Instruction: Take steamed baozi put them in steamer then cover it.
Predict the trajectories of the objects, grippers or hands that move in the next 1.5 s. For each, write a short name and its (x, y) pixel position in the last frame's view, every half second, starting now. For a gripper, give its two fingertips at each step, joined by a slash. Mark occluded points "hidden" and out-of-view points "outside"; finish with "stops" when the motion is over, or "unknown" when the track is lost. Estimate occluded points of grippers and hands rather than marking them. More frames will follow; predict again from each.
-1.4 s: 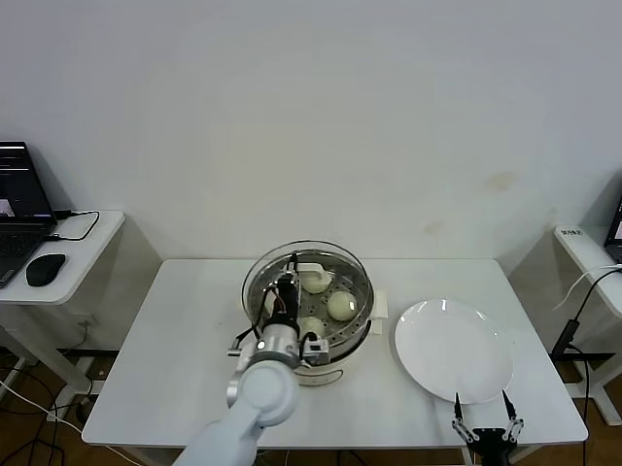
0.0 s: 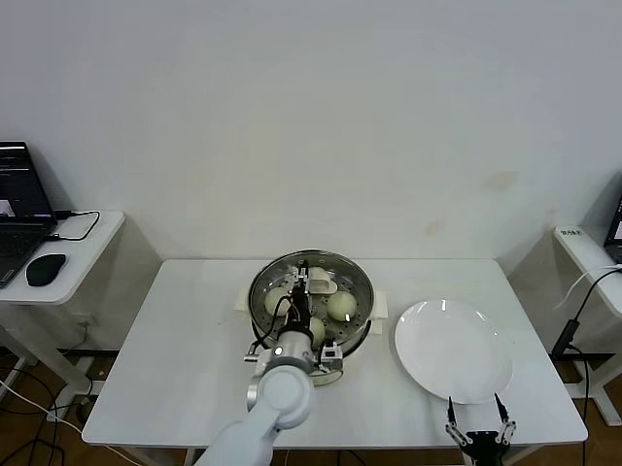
robot's left gripper: (305, 261)/(306, 272) (293, 260)/(303, 287) (239, 279)/(277, 303) (168, 351)/(216, 355)

